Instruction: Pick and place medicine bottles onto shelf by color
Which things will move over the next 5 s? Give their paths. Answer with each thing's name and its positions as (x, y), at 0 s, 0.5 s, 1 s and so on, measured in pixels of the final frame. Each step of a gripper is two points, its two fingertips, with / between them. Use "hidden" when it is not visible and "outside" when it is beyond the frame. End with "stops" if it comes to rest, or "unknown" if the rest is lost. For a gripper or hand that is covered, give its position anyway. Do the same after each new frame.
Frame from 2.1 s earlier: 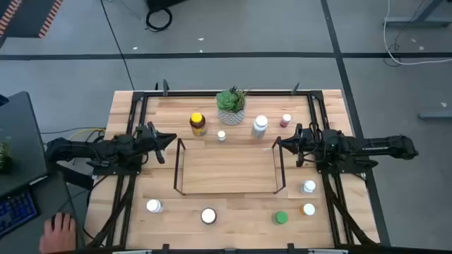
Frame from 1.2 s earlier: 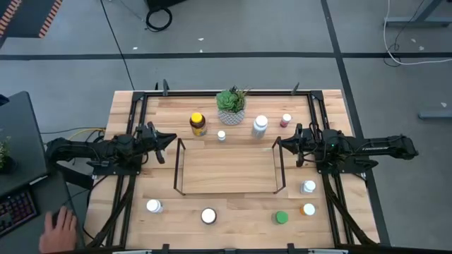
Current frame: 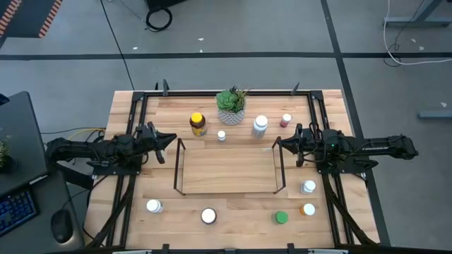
robot's left gripper: (177, 135)/(177, 136) (177, 135)/(177, 136) (176, 134)/(177, 135) (169, 122)/(170, 124) (180, 117)/(181, 118) (180, 115)/(181, 116) (180, 113)/(180, 115) (179, 111)/(180, 113) (174, 125)/(178, 126) (174, 145)/(181, 145) (175, 150)/(182, 151)
robot's right gripper: (277, 142)/(277, 141) (277, 142)/(277, 141) (277, 142)/(277, 141) (277, 142)/(277, 141) (278, 138)/(278, 138) (288, 113)/(288, 113) (279, 114)/(280, 113) (266, 101)/(267, 101) (275, 84)/(275, 84) (271, 88)/(272, 87) (268, 97)/(268, 97)

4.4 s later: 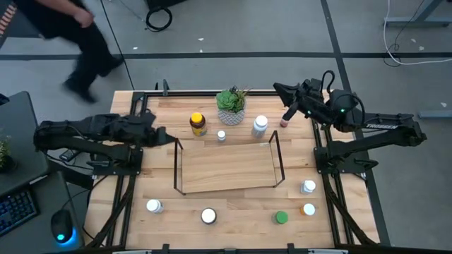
robot's left gripper: (172, 142)/(178, 141) (177, 151)/(184, 151) (167, 146)/(174, 148) (174, 149)/(183, 149) (174, 150)/(184, 151) (179, 151)/(190, 153) (182, 151)/(188, 152) (184, 145)/(187, 146) (184, 143)/(187, 143) (183, 146)/(186, 147) (183, 148)/(185, 148)
robot's right gripper: (273, 85)/(273, 84) (269, 95)/(269, 95) (269, 95)/(269, 95) (267, 102)/(267, 102) (266, 107)/(266, 107) stops

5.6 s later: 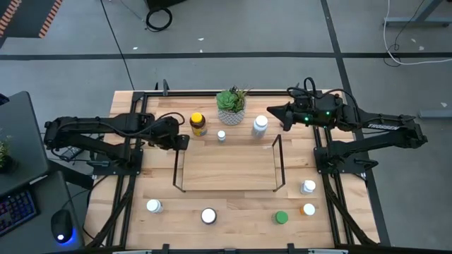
tall white medicine bottle: (260, 127) (260, 127) (260, 127) (260, 127) (260, 127) (260, 127) (260, 127) (260, 129) (259, 133) (256, 139) (258, 143)
robot's left gripper: (179, 147)/(185, 147) (177, 135)/(183, 137) (177, 112)/(181, 116) (183, 107)/(188, 110) (183, 108)/(187, 112) (183, 108)/(187, 112) (183, 108)/(187, 112) (183, 108)/(187, 112) (183, 108)/(187, 112) (186, 105)/(189, 108) (189, 106)/(192, 108)
robot's right gripper: (267, 109)/(267, 108) (264, 109)/(266, 106) (250, 114)/(255, 107) (253, 121)/(264, 114) (256, 123)/(270, 115) (255, 125)/(269, 118) (255, 125)/(267, 119) (256, 125)/(266, 120) (255, 132)/(264, 127) (251, 134)/(259, 127) (258, 144)/(266, 136)

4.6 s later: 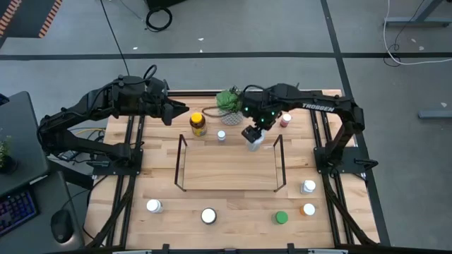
tall white medicine bottle: (256, 140) (259, 144) (263, 147) stops
robot's left gripper: (186, 106)/(190, 109) (189, 106)/(192, 108) (189, 106)/(192, 109) (190, 109)/(192, 111) (190, 109)/(192, 112) (190, 109)/(192, 112) (190, 108)/(192, 111) (197, 106)/(200, 111) (207, 110)/(211, 114) (212, 121)/(215, 125) (201, 127)/(204, 131)
robot's right gripper: (252, 138)/(260, 131) (259, 145)/(266, 136) (261, 149)/(268, 140) (260, 150)/(267, 141) (260, 150)/(270, 140) (259, 149)/(271, 138) (257, 141)/(270, 131) (255, 125)/(269, 117) (245, 117)/(260, 110) (251, 125)/(264, 115) (266, 113)/(280, 106)

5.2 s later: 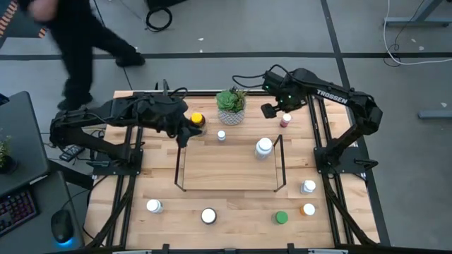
small pink bottle with white cap: (285, 121) (285, 121) (285, 121) (285, 121) (285, 121) (285, 121) (284, 122) (273, 115) (262, 117) (258, 131) (257, 140)
robot's left gripper: (199, 128)/(201, 132) (198, 128)/(200, 135) (198, 129)/(201, 135) (198, 129)/(201, 134) (198, 129)/(201, 133) (198, 129)/(201, 133) (197, 124)/(201, 128) (195, 123)/(198, 127) (190, 117)/(193, 121) stops
robot's right gripper: (272, 117)/(287, 112) (281, 123)/(296, 118) (281, 120)/(295, 116) (281, 121)/(295, 118) (279, 120)/(292, 118) (280, 120)/(290, 118) (282, 121)/(289, 120) (267, 113)/(274, 111) (262, 114)/(268, 111) (258, 129)/(264, 125) (254, 149)/(260, 144)

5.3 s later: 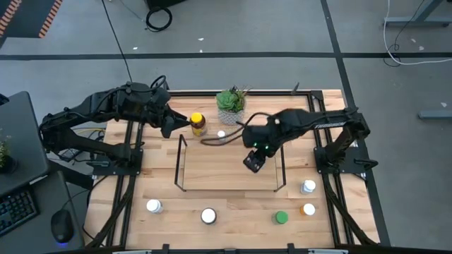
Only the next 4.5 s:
robot's left gripper: (187, 118)/(190, 123) (187, 119)/(190, 123) (187, 124)/(189, 129) (187, 125)/(189, 130) (187, 126)/(189, 131) (187, 126)/(189, 130) (187, 126)/(189, 130) (187, 126)/(189, 130) (187, 125)/(189, 129) (188, 130)/(189, 135)
robot's right gripper: (253, 163)/(259, 156) (257, 172)/(264, 165) (254, 174)/(258, 166) (255, 176)/(256, 167) (260, 179)/(260, 170) (262, 179)/(262, 170) (265, 175)/(267, 165) (262, 174)/(264, 166) (262, 176)/(265, 166) (262, 179)/(266, 167)

